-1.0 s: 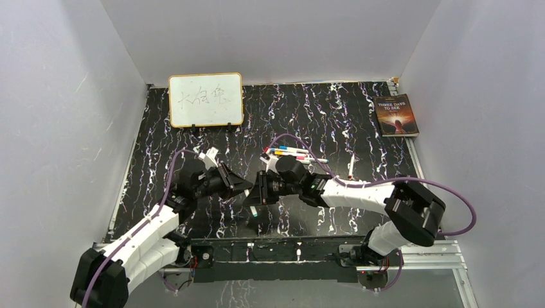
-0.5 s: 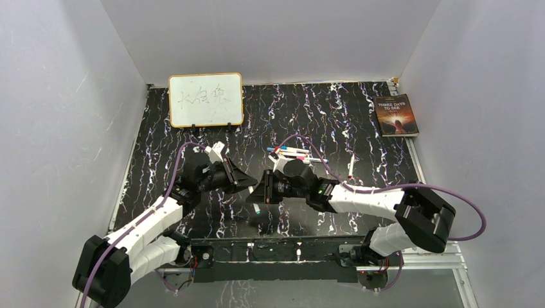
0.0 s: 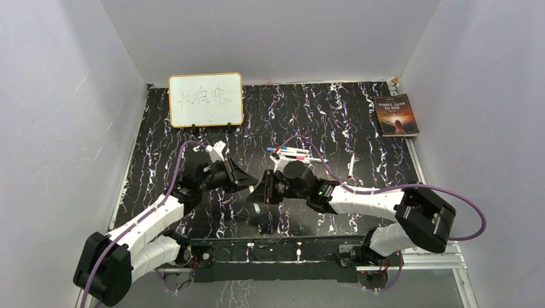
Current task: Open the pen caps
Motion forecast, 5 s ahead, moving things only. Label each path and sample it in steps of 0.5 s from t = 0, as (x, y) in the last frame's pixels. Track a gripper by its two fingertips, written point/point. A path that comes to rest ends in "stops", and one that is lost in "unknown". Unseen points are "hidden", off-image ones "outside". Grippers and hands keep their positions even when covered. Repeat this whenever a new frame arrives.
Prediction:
white marker with teal end: (255, 201) (254, 207) (255, 217) (265, 210) (293, 183) hidden hidden (347, 167) stops
robot's left gripper: (255, 180)/(256, 179) (250, 167)/(251, 165) (240, 152)/(241, 150) (235, 163)/(236, 162) (232, 169)/(233, 168) (231, 170)/(233, 169) (231, 170)/(233, 169) (231, 170)/(233, 169) (231, 170)/(233, 169) (231, 170)/(233, 169) (227, 169)/(229, 168)
robot's right gripper: (247, 200)/(249, 200) (247, 209)/(249, 209) (249, 221)/(250, 221) (261, 209)/(264, 208) (297, 181)/(300, 181) (332, 162)/(336, 163) (346, 168)/(349, 169) (347, 169)/(350, 170) (345, 168)/(351, 169) (342, 157)/(356, 160) (327, 148)/(346, 152)

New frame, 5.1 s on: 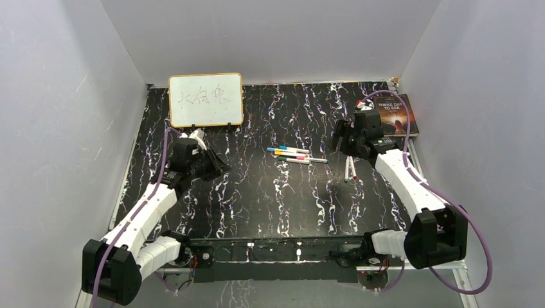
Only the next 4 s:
robot's left gripper: (228, 169)/(230, 168) (223, 169)/(226, 168) (225, 167)/(227, 166) (226, 161)/(230, 160) (222, 163)/(231, 159) (216, 158)/(237, 150) (215, 172)/(236, 163) (219, 179)/(238, 169) (220, 180)/(240, 170)
robot's right gripper: (329, 146)/(348, 151) (316, 159)/(334, 163) (308, 166)/(326, 169) (306, 167)/(324, 169) (306, 169)/(324, 171) (304, 178)/(326, 181) (302, 179)/(323, 183) (297, 174)/(318, 178) (291, 172)/(313, 177)

